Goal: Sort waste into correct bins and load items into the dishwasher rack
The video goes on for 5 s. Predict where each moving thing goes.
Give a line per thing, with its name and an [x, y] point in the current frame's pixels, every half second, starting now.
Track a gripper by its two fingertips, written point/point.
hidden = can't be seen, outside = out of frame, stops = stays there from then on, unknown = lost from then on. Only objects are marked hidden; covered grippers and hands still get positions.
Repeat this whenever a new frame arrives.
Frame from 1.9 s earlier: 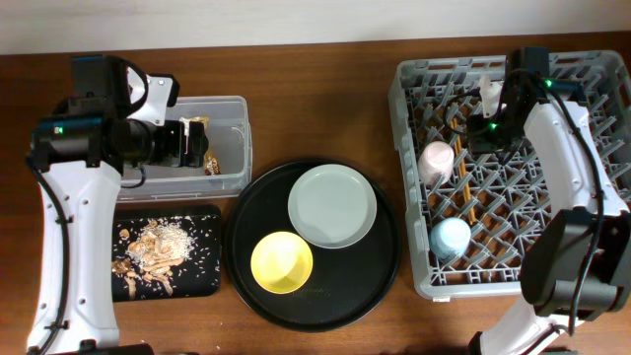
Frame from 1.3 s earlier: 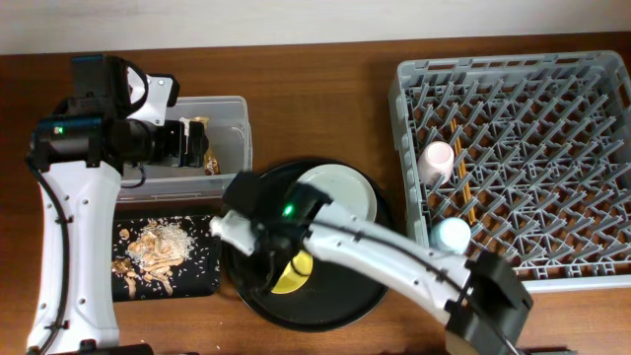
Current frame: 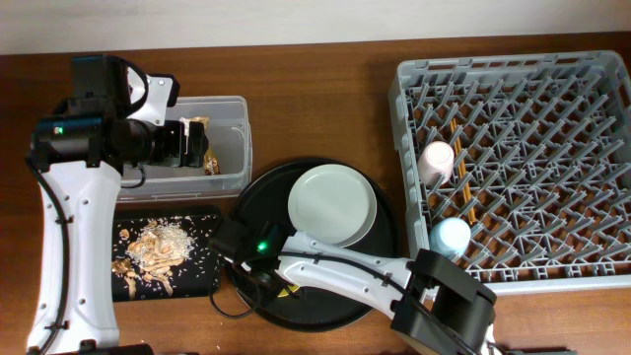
yellow bowl: [282, 264] [309, 203] [336, 141] [456, 77] [463, 107] [466, 114] stops
pale grey plate: [332, 206] [331, 206] [330, 206] [330, 206] [330, 206] [330, 206] [330, 207] [322, 211] [299, 215] [302, 213] [376, 192]
robot's right gripper: [257, 293]/[264, 283] [265, 295]/[269, 289] [294, 184]/[294, 184] [463, 78]/[463, 78] [521, 94]/[519, 101] [318, 195]/[335, 184] [295, 244]/[301, 237] [294, 236]/[294, 236] [403, 181]/[410, 178] [256, 251]/[268, 239] [336, 179]/[336, 179]

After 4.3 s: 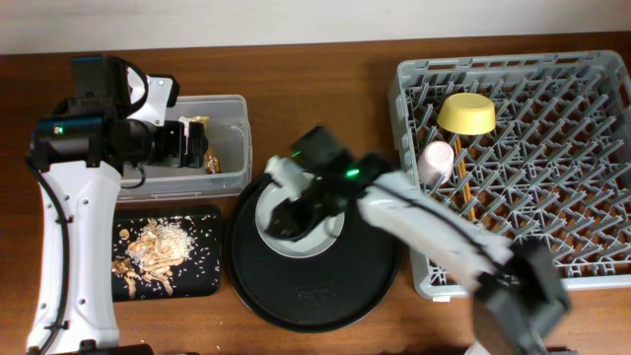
pale grey plate: [300, 215] [305, 211] [483, 165] [480, 171] stops
robot's left gripper: [153, 143]/[206, 146] [153, 143]/[206, 146] [153, 143]/[206, 146] [153, 143]/[206, 146] [153, 143]/[206, 146] [153, 143]/[206, 146] [153, 143]/[206, 146] [153, 143]/[206, 146] [127, 159]/[191, 167] [156, 194]/[222, 213] [160, 225]/[215, 228]
robot's right gripper: [269, 232]/[282, 221] [270, 237]/[270, 237] [476, 159]/[476, 159] [506, 124]/[518, 136] [517, 66]/[565, 72] [491, 278]/[567, 211] [421, 223]/[474, 201] [420, 228]/[469, 208] stops

